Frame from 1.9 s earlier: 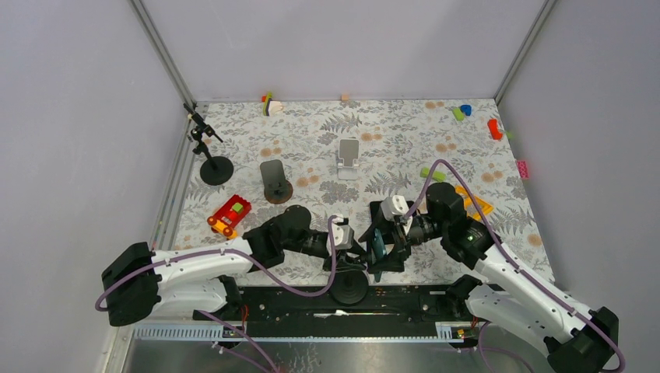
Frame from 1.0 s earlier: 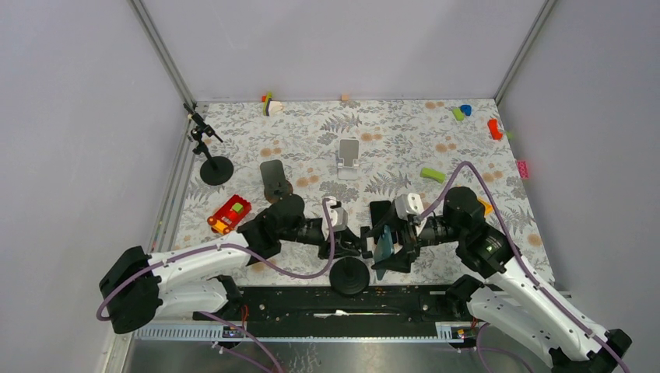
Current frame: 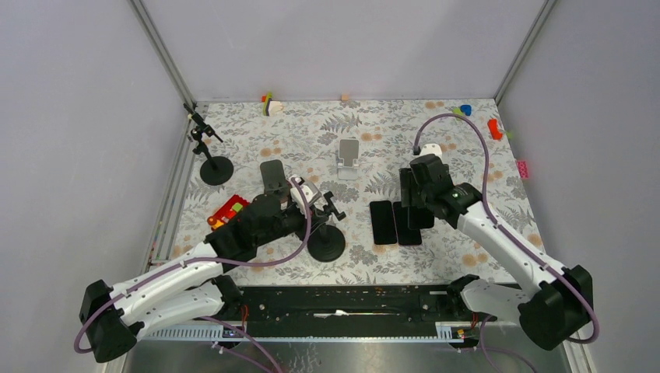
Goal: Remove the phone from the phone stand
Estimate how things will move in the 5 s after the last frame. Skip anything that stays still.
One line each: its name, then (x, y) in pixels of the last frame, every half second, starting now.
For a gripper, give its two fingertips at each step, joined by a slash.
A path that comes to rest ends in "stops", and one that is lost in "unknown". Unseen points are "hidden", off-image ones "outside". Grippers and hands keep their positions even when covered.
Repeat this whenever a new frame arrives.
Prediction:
teal-backed phone: (421, 209) (435, 213) (436, 218) stops
black round-base phone stand: (327, 229) (320, 233) (320, 233) (320, 233) (324, 229) (356, 198) (389, 167) (389, 155) stops
robot's left gripper: (327, 215)/(328, 216) (322, 219)/(322, 220) (322, 220)/(322, 221) (322, 221)/(323, 222) (325, 217)/(325, 218) (367, 177)/(368, 178) (397, 142)/(397, 142) (395, 132)/(399, 137) (386, 122)/(405, 141) (343, 114)/(370, 129) (290, 152)/(321, 159)
robot's right gripper: (407, 195)/(432, 193) (422, 204)/(446, 200) (421, 212)/(444, 206) (420, 216)/(447, 209) (419, 197)/(449, 194) (422, 185)/(454, 188) (424, 192)/(455, 194) (423, 200)/(454, 202) (414, 205)/(442, 209) (395, 205)/(421, 213) (395, 200)/(421, 207)

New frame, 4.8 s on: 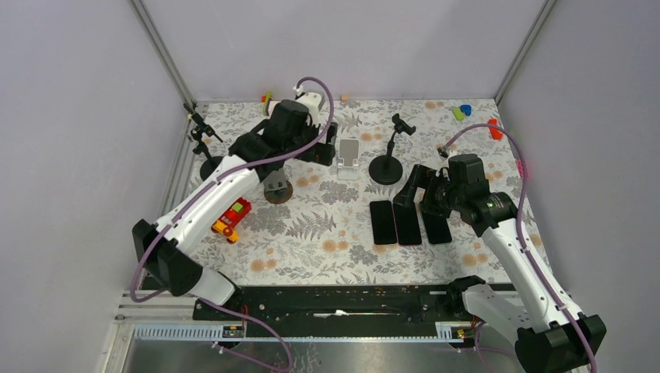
robot's left gripper: (304, 144)/(334, 152) (256, 140)/(292, 144) (204, 133)/(236, 121) (177, 166)/(194, 141) (170, 165)/(193, 143) (166, 160)/(192, 141) (189, 157)/(214, 146) (191, 148)/(219, 147) (185, 145)/(213, 147) (178, 144)/(206, 148) (180, 141)/(207, 148)
robot's right gripper: (395, 199)/(420, 206) (398, 199)/(425, 205) (401, 203)/(428, 209) (395, 205)/(421, 210) (393, 207)/(417, 211) (390, 210)/(413, 213) stops

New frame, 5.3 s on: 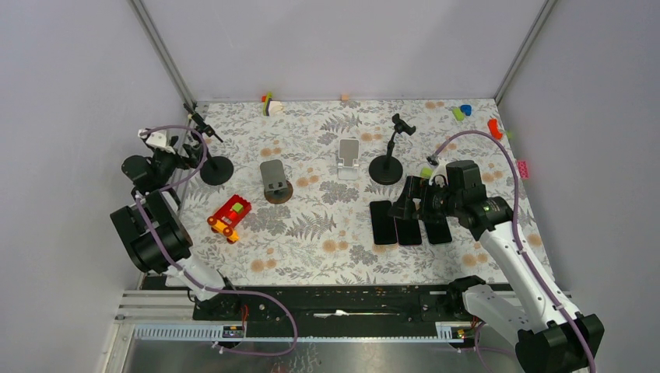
black round-base phone stand: (211, 154) (211, 154) (211, 154) (211, 154) (210, 153) (212, 158) (221, 162) (222, 156) (232, 156) (274, 180) (331, 220)
black phone: (203, 123) (203, 123) (203, 122) (203, 122) (201, 121) (204, 129) (210, 129) (203, 119) (215, 116) (273, 144) (350, 194)
robot's left gripper: (177, 136)/(204, 143) (180, 131)/(203, 138) (186, 124)/(205, 132) (193, 125)/(207, 131) (201, 128)/(206, 131) (203, 136)/(209, 138) (213, 137)/(218, 139) (202, 123)/(208, 125) (203, 121)/(209, 124) (283, 144)/(288, 151) (348, 202)/(350, 211)

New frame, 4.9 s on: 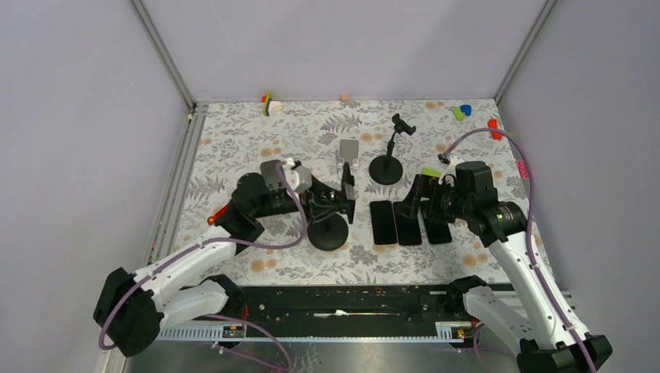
black round-base phone stand: (330, 219) (343, 229) (345, 233) stops
black phone: (349, 193) (360, 207) (361, 211) stops
robot's left gripper: (344, 195)/(346, 204) (358, 214)/(359, 222) (356, 202)/(359, 233) (347, 200)/(353, 233) (320, 186)/(338, 212) (305, 191)/(327, 209) (313, 183)/(333, 204) (334, 194)/(344, 223) (343, 214)/(353, 244) (342, 206)/(360, 233) (348, 204)/(366, 232)

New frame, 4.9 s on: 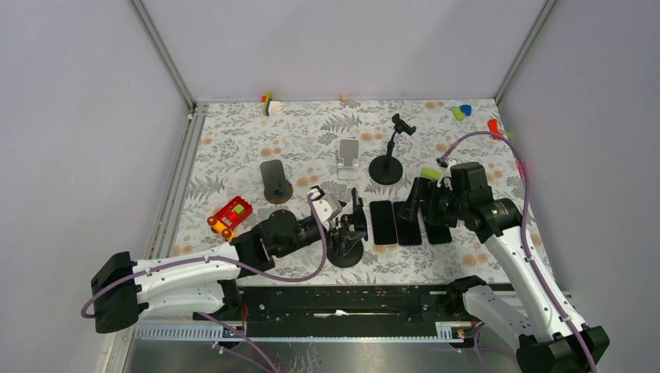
robot's left gripper: (347, 203)/(365, 232) (351, 200)/(372, 227) (353, 198)/(375, 224) (354, 198)/(375, 222) (351, 200)/(373, 226) (352, 203)/(371, 225) (354, 207)/(370, 227) (362, 221)/(369, 248) stops
robot's right gripper: (399, 214)/(425, 218) (399, 214)/(425, 219) (399, 215)/(425, 219) (399, 215)/(425, 219) (399, 215)/(425, 219) (399, 215)/(425, 219) (399, 215)/(425, 219) (390, 205)/(411, 204) (379, 226)/(394, 207) (368, 239)/(379, 212) (360, 239)/(370, 209)

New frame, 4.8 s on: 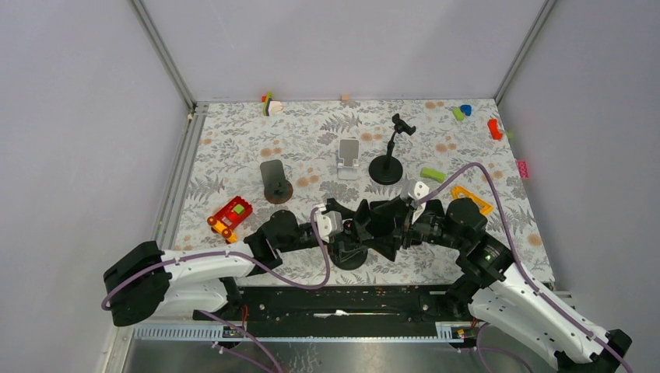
robot's left gripper: (364, 218)/(370, 245) (365, 217)/(372, 244) (366, 216)/(373, 243) (366, 216)/(373, 243) (368, 216)/(373, 243) (366, 214)/(372, 240) (367, 214)/(372, 240) (367, 218)/(369, 244) (366, 230)/(364, 254) (368, 232)/(366, 252) (369, 226)/(368, 261)
robot's right gripper: (362, 241)/(372, 210) (358, 237)/(369, 207) (354, 233)/(365, 204) (352, 229)/(362, 205) (353, 226)/(364, 203) (353, 221)/(363, 198) (352, 218)/(362, 195) (354, 223)/(362, 198) (361, 234)/(365, 206) (362, 235)/(366, 208) (361, 228)/(368, 204)

